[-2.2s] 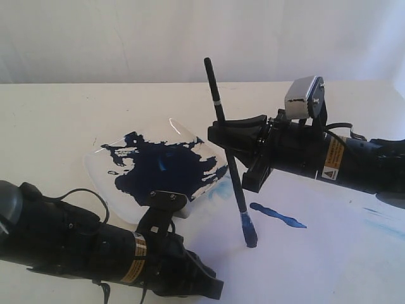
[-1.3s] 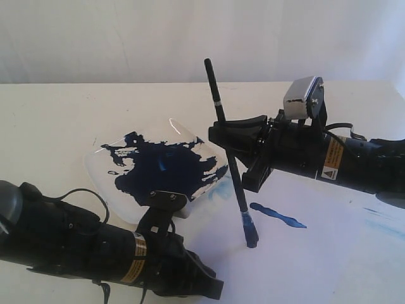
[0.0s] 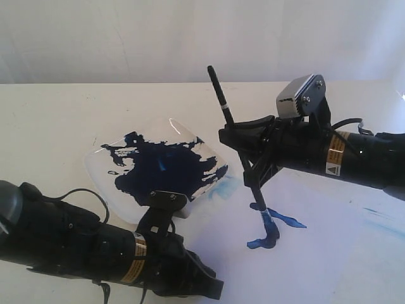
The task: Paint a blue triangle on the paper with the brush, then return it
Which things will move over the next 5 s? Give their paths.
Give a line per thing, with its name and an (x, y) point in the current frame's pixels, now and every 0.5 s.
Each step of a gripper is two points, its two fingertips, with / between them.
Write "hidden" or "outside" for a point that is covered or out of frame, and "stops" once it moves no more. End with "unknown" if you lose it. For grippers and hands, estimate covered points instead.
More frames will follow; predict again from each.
black paintbrush: (242, 154) (260, 148) (272, 145) (276, 144) (276, 140) (273, 141) (269, 141) (263, 125) (256, 107) (246, 116) (237, 125)
robot's right gripper: (219, 136)/(223, 131) (245, 122)/(249, 118) (248, 123)/(252, 119) (251, 123)/(256, 119) (252, 117)/(256, 113) (248, 120)/(253, 116) (246, 123)/(250, 118) (239, 115)/(243, 111) (229, 102)/(232, 97) (231, 95)/(234, 90) (214, 105)/(217, 101)

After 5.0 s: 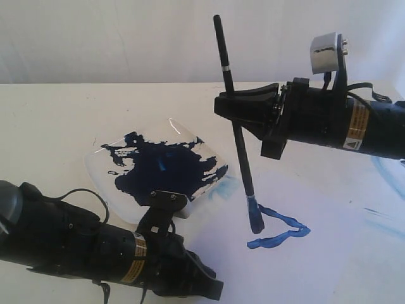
black paintbrush: (237, 125) (230, 139) (227, 145) (225, 150) (224, 144) (225, 120) (225, 97) (231, 78) (242, 63) (263, 39) (257, 33)
robot's right gripper: (214, 105)/(217, 101) (206, 125)/(209, 122) (203, 124)/(206, 121) (202, 127)/(205, 124) (202, 125)/(205, 121) (202, 101)/(205, 97) (201, 58)/(204, 54) (196, 56)/(199, 53) (210, 24)/(216, 24) outside outside

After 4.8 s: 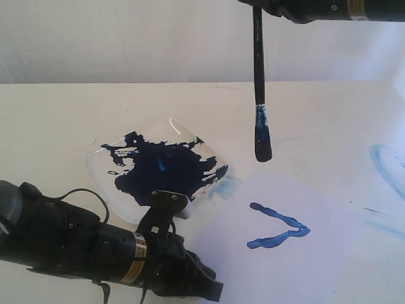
black paintbrush: (258, 38) (255, 25) (228, 37) (227, 30) (226, 24) (225, 18) (264, 14) (284, 25) (269, 54) (248, 70) (227, 87)
robot's right gripper: outside outside outside outside outside outside outside outside (209, 53)/(214, 47) (173, 56)/(175, 48) (196, 72)/(198, 67)

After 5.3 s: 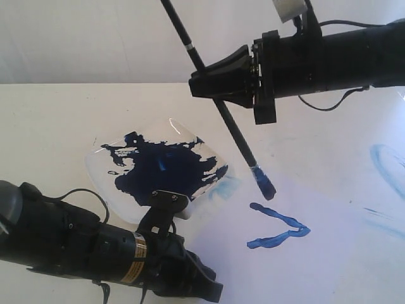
black paintbrush: (215, 96) (213, 123) (213, 141) (212, 152) (211, 156) (209, 153) (208, 150) (208, 150) (208, 153) stops
robot's right gripper: (190, 88)/(191, 83) (187, 115)/(188, 110) (186, 131)/(188, 125) (185, 138)/(187, 134) (184, 139)/(186, 135) (183, 136)/(185, 132) (183, 135)/(184, 132) (183, 131)/(185, 127) (182, 138)/(184, 134) stops

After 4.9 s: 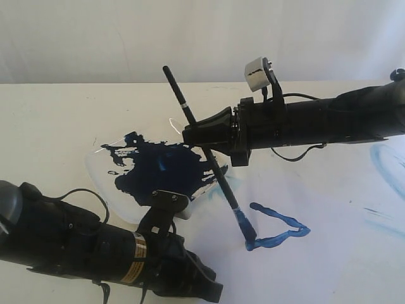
black paintbrush: (208, 155) (211, 150) (213, 144) (214, 139) (215, 133) (215, 129) (214, 129) (213, 137) (212, 143) (211, 149) (210, 152)
robot's right gripper: (182, 139)/(184, 135) (185, 134)/(187, 130) (187, 125)/(190, 122) (190, 121)/(192, 118) (192, 120)/(194, 117) (192, 113)/(195, 109) (189, 115)/(192, 112) (187, 124)/(189, 120) (185, 128)/(187, 124) (183, 130)/(184, 127) (183, 139)/(184, 136)

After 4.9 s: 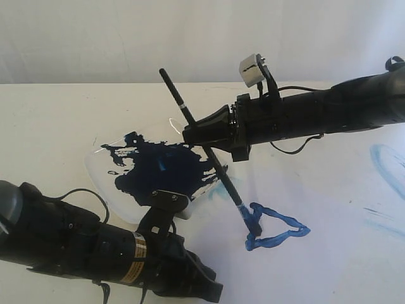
black paintbrush: (210, 153) (210, 137) (217, 87) (256, 30) (293, 7) (282, 22) (256, 70) (227, 92) (197, 114) (195, 128) (192, 139)
robot's left gripper: (244, 285)/(246, 286) (244, 285)/(246, 286) (243, 281)/(245, 282) (185, 177)/(187, 178) outside/(1, 119) outside outside/(2, 211) (0, 210)/(3, 212) (1, 211)/(4, 213) (2, 213)/(5, 214) (2, 214)/(5, 216)
robot's right gripper: (183, 139)/(184, 135) (182, 125)/(184, 121) (180, 79)/(182, 75) outside outside outside (258, 49)/(262, 54) (234, 79)/(237, 84) (216, 96)/(220, 101) (206, 118)/(210, 123) (209, 126)/(212, 130)

